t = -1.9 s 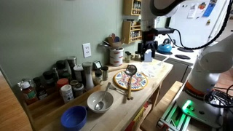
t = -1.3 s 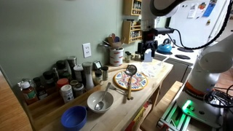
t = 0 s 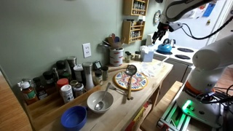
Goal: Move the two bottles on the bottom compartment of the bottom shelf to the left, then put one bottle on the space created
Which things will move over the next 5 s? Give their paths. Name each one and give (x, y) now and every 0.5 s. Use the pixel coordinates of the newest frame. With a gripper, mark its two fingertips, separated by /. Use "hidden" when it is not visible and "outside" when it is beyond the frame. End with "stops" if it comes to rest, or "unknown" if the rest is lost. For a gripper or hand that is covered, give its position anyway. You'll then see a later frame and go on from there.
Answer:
gripper: (159, 40)/(153, 44) (155, 36)/(149, 39) (151, 34)/(146, 35) (145, 31)/(143, 32) (141, 30)/(141, 30) (140, 32)/(140, 32) (139, 32)/(139, 32) (137, 34)/(137, 34) (137, 35)/(136, 35) (135, 35)/(135, 35) (135, 35)/(135, 35)

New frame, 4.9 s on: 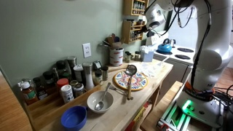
gripper: (135, 35)/(135, 35) (134, 35)/(134, 35) (133, 36)/(133, 36) stops

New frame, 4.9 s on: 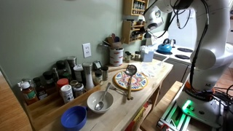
gripper: (132, 36)/(132, 36) (132, 37)/(132, 37) (134, 36)/(134, 36) (138, 36)/(137, 36) (140, 34)/(139, 35) (135, 32)/(136, 34) (126, 31)/(128, 33) (122, 31)/(125, 33) (118, 30)/(121, 33) (108, 37)/(113, 41) (105, 49)/(110, 53)

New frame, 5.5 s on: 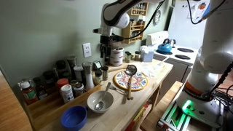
black-lidded jar of green herbs: (105, 73) (105, 73) (105, 73) (105, 73) (105, 73) (105, 73) (105, 73) (107, 71) (111, 66) (118, 62) (128, 60)
gripper: (102, 58)/(106, 61) (103, 61)/(107, 64) (104, 63)/(109, 67) (104, 65)/(109, 70) (103, 66)/(109, 71) (103, 69)/(107, 72) (103, 69)/(107, 72) (104, 67)/(107, 71) (108, 60)/(112, 63) (116, 57)/(119, 60) (130, 55)/(131, 57)

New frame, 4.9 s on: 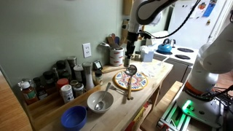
black-lidded jar of green herbs: (127, 60) (131, 58) (135, 56) (143, 48) (147, 39) (148, 33) (146, 31) (143, 30) (140, 30) (138, 31) (137, 32)
gripper: (127, 56)/(129, 58) (132, 53)/(132, 56) (136, 52)/(136, 54) (146, 45)/(144, 46) (151, 34)/(149, 35) (151, 28)/(149, 30) (149, 27)/(147, 29) (144, 26)/(143, 28) (143, 27)/(141, 29) (141, 28)/(140, 30) (140, 29)/(138, 31)

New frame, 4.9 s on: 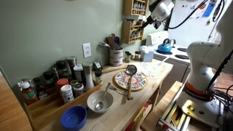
black-lidded jar of green herbs: (137, 32) (136, 33) (135, 33) (134, 34) (133, 34) (133, 34) stops
gripper: (140, 29)/(139, 31) (139, 30)/(138, 32) (138, 31)/(137, 32) (136, 31)/(135, 33) (136, 33)/(134, 35) (135, 34)/(134, 35) (135, 34)/(133, 35) (135, 34)/(133, 35) (136, 33)/(134, 35) (140, 35)/(138, 36) (146, 28)/(143, 29)

